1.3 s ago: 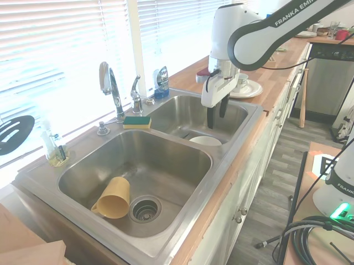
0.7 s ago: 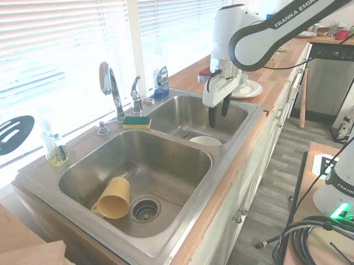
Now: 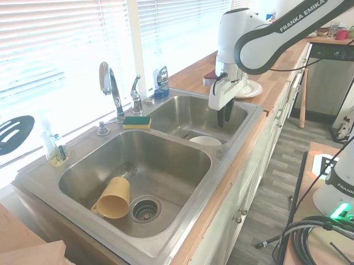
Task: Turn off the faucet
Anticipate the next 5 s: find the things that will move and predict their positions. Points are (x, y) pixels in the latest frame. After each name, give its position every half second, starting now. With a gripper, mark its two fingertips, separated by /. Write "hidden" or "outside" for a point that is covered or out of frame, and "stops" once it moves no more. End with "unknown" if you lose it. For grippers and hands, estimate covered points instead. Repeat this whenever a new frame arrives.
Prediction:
chrome faucet handle: (135, 88) (135, 88) (135, 88) (135, 88) (135, 88) (135, 88) (135, 89) (141, 93) stops
robot gripper: (221, 127)/(227, 121) (214, 118)/(216, 117) (174, 106)/(176, 105) (155, 90)/(157, 89) (139, 77)/(141, 77) (133, 77)/(135, 76) (134, 81)/(136, 80) (141, 90)/(143, 89) (150, 100)/(152, 99) (165, 110)/(166, 110) (187, 118)/(188, 118)

